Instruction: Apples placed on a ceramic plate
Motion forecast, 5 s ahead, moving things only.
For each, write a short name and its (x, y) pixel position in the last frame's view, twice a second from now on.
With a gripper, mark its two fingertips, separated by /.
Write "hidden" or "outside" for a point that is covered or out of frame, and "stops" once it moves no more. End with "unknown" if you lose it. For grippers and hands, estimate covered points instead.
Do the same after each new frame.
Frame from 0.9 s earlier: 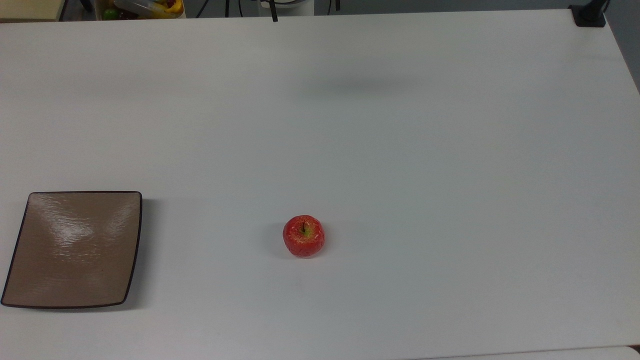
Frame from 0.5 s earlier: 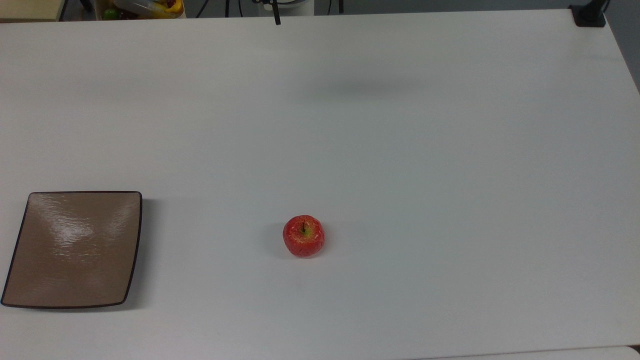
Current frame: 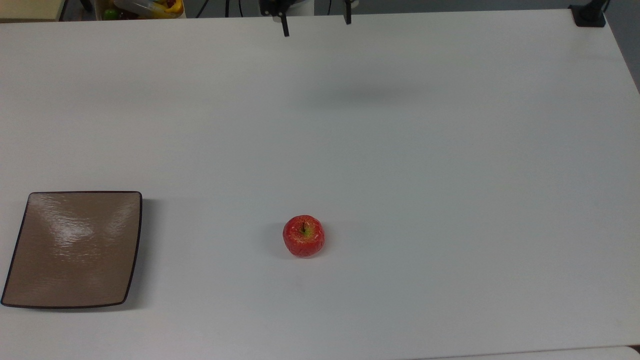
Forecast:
red apple: (304, 236) (304, 236) (304, 236) (304, 236) (304, 236) (304, 236) (304, 236) (302, 238) (302, 239) (274, 213) (209, 191)
gripper: (290, 33)/(347, 23) (306, 72)/(361, 61) (297, 119)/(355, 111) (289, 173)/(344, 168) (274, 211)/(326, 210) (279, 231)/(328, 230) (278, 238)/(325, 236) (282, 240)/(321, 240) (283, 242)/(320, 241) (254, 215)/(296, 219) (197, 186)/(243, 193)

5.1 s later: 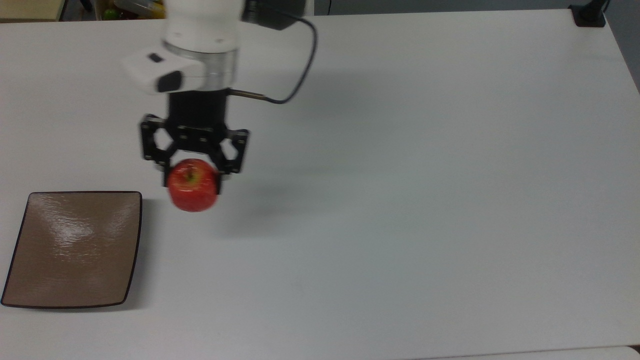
red apple: (192, 185) (93, 183) (76, 214) (83, 239) (85, 246) stops
gripper: (171, 184)/(217, 191) (59, 175)/(107, 184) (50, 212)/(94, 220) (59, 236)/(100, 243) (64, 244)/(104, 251) (54, 239)/(106, 249) (40, 192)/(101, 206) (115, 61)/(173, 79) outside outside/(322, 1) (250, 19)/(307, 14)

